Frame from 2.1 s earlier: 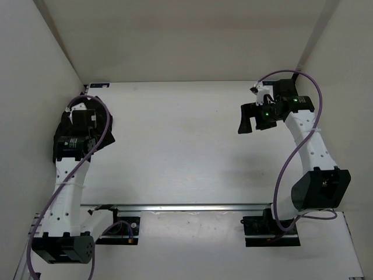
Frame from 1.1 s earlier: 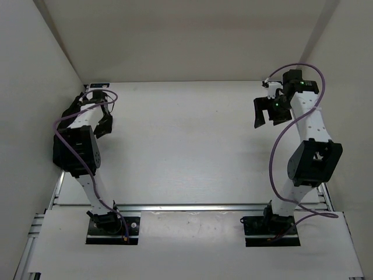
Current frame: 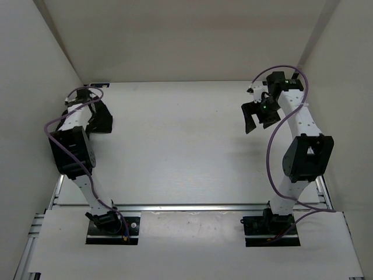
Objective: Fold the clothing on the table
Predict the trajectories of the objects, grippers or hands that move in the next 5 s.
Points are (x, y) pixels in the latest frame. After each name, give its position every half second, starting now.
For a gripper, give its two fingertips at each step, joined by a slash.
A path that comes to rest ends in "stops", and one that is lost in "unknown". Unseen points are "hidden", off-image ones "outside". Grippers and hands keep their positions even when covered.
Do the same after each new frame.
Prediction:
black pleated skirt: (82, 127) (130, 132) (177, 134) (181, 133) (181, 133) (181, 133) (181, 133) (175, 135) (152, 145) stops
robot's left gripper: (82, 137)/(82, 137) (170, 130)/(170, 130) (172, 121)/(189, 132) (156, 144)/(165, 161) (164, 160)/(173, 176) (166, 162)/(169, 166) (174, 150)/(174, 150) (125, 152)/(133, 150) (129, 159)/(148, 157) (110, 165)/(128, 157) (112, 182)/(125, 169)
robot's right gripper: (247, 132)/(263, 128) (254, 145)/(271, 143) (245, 153)/(262, 146) (242, 151)/(257, 143) (245, 152)/(260, 143) (246, 153)/(262, 144) (247, 153)/(262, 144) (242, 153)/(258, 144) (230, 151)/(243, 140) (215, 144)/(225, 141) (211, 141)/(221, 138)

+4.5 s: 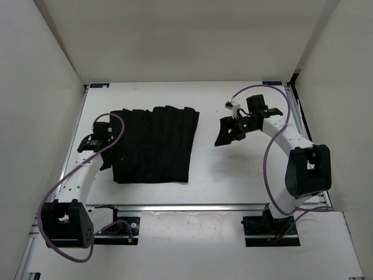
black pleated skirt: (152, 145) (152, 145) (152, 145) (156, 145) (164, 145) (166, 145) (167, 145) (176, 146) (186, 146) stops
robot's left gripper: (110, 165)/(128, 157) (112, 182)/(125, 169) (111, 174)/(122, 160) (122, 171)/(122, 171) (147, 177)/(147, 176) (147, 178)/(148, 176) (146, 176)/(146, 176) (150, 175)/(151, 173) (148, 183)/(155, 171) (167, 179)/(179, 170) (168, 182)/(168, 182)
robot's right gripper: (215, 144)/(225, 141) (211, 141)/(221, 138) (214, 139)/(224, 138) (209, 138)/(217, 138) (207, 159)/(217, 163) (208, 154)/(217, 158) (210, 157)/(210, 157) (226, 155)/(226, 155) (227, 156)/(240, 159) (228, 156)/(240, 159) (235, 163)/(235, 163)

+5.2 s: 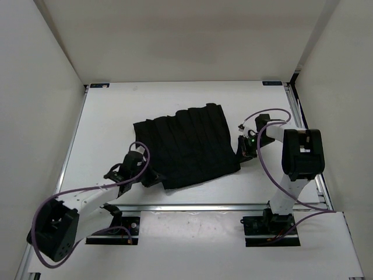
black pleated skirt: (188, 146) (201, 97) (189, 147) (193, 149) (193, 149) (193, 149) (193, 149) (193, 149) (192, 156) (194, 164) (195, 161)
robot's left gripper: (165, 178)/(165, 178) (170, 97)/(170, 97) (164, 179)/(164, 179) (151, 185)/(162, 177) (160, 191)/(173, 183) (168, 188)/(181, 181) (172, 191)/(183, 186) (176, 187)/(176, 187) (167, 184)/(168, 184) (159, 181)/(159, 181) (161, 174)/(161, 174)
robot's right gripper: (234, 163)/(234, 163) (231, 93)/(231, 93) (236, 160)/(236, 160) (237, 165)/(245, 166) (239, 168)/(249, 168) (236, 166)/(246, 167) (236, 168)/(244, 170) (241, 170)/(241, 170) (240, 161)/(240, 161) (239, 174)/(239, 174) (241, 167)/(241, 167)

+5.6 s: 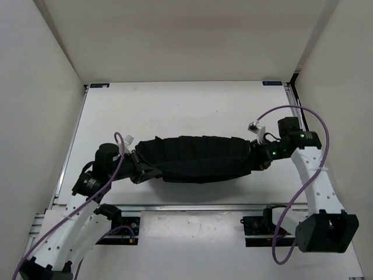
black pleated skirt: (197, 159) (198, 156) (200, 147) (202, 135) stops
robot's left gripper: (161, 172)/(161, 172) (162, 170)/(162, 170) (164, 160)/(164, 160) (169, 120)/(181, 109) (164, 95)/(180, 91) (160, 122)/(176, 121) (159, 117)/(173, 117) (165, 119)/(177, 118) (169, 118)/(177, 117) (167, 119)/(178, 118) (172, 120)/(172, 120)
robot's right gripper: (242, 168)/(242, 168) (242, 163)/(242, 163) (241, 156)/(241, 156) (243, 113)/(252, 119) (252, 98)/(262, 99) (234, 111)/(242, 111) (230, 117)/(238, 116) (229, 118)/(237, 118) (226, 118)/(231, 119) stops

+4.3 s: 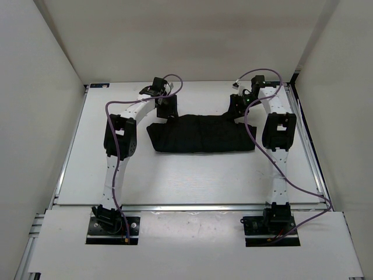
black pleated skirt: (202, 135) (203, 135) (205, 134) (209, 134) (213, 139) (214, 149) (215, 149) (215, 154) (216, 157) (217, 159) (219, 162)
robot's left gripper: (168, 118)/(178, 117) (169, 120)/(176, 119) (172, 120)/(172, 120) (177, 118)/(177, 118) (176, 119)/(176, 119) (175, 131)/(175, 131) (178, 126)/(178, 126) (176, 135)/(176, 135) (177, 135)/(177, 135) (167, 145)/(175, 145) (175, 122)/(187, 125)
robot's right gripper: (225, 119)/(231, 119) (227, 120)/(229, 120) (229, 114)/(229, 114) (238, 117)/(238, 117) (243, 120)/(243, 120) (246, 133)/(246, 133) (250, 131)/(250, 131) (247, 143)/(247, 143) (247, 144)/(247, 144) (246, 150)/(259, 151) (249, 137)/(264, 139)

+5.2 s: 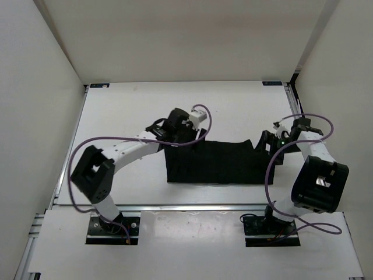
black pleated skirt: (219, 163) (219, 163) (213, 156) (204, 148) (206, 148) (205, 146) (203, 145) (204, 144) (216, 142) (227, 140) (226, 140)
robot's left gripper: (196, 146)/(206, 151) (214, 165)/(214, 165) (199, 156)/(199, 156) (192, 139)/(194, 139) (198, 155)/(202, 157) (196, 149)/(199, 149) (200, 154)/(203, 155) (200, 154)/(203, 154) (179, 135)/(183, 135) (175, 150)/(178, 150) (186, 143)/(188, 143)
robot's right gripper: (250, 156)/(262, 162) (254, 162)/(254, 162) (249, 157)/(249, 157) (251, 155)/(260, 163) (237, 172)/(246, 186) (234, 163)/(241, 177) (228, 158)/(234, 168) (232, 163)/(232, 163) (251, 145)/(251, 145) (256, 128)/(256, 128) (236, 124)/(236, 124)

